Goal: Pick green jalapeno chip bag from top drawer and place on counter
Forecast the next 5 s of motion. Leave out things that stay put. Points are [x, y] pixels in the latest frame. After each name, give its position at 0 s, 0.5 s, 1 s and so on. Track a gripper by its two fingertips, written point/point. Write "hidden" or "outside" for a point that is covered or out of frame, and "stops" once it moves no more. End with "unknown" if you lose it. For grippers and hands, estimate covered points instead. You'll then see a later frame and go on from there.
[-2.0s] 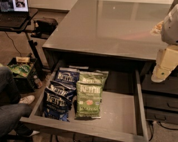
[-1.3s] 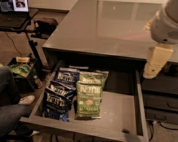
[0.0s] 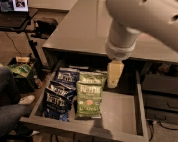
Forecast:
green jalapeno chip bag: [89, 100] [89, 100] [89, 100] [89, 100] [89, 100] [89, 100] [89, 100] [89, 105] [89, 108] [91, 110] [94, 107]
robot gripper: [112, 87]/[112, 45] [100, 100]/[102, 60] [98, 102]/[100, 63] [93, 105]/[95, 70] [91, 107]/[93, 73] [90, 108]/[92, 75] [90, 109]/[92, 78] [90, 106]/[91, 92] [91, 104]/[91, 98] [92, 103]/[93, 99] [95, 100]/[96, 96]

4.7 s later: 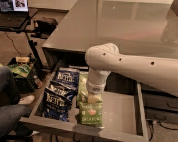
green jalapeno chip bag: [91, 110] [95, 105] [99, 100] [103, 95] [105, 90] [110, 75] [113, 63] [113, 60] [116, 52] [118, 41] [117, 35]
robot gripper: [93, 103]/[93, 99] [97, 99]/[97, 95] [101, 95]/[101, 91] [104, 90]/[105, 86] [107, 85]/[107, 81] [112, 69]/[112, 65] [115, 56]/[116, 52] [115, 54]/[116, 50] [118, 45]/[118, 41] [119, 35]/[119, 31] [118, 29]/[118, 25]

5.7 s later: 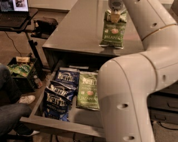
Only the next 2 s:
green jalapeno chip bag: [114, 29] [112, 30] [110, 29] [110, 30] [109, 32]
robot gripper: [114, 23]/[115, 20] [112, 24]/[112, 20] [111, 23]/[112, 19] [110, 27]/[111, 17] [109, 32]/[111, 15]

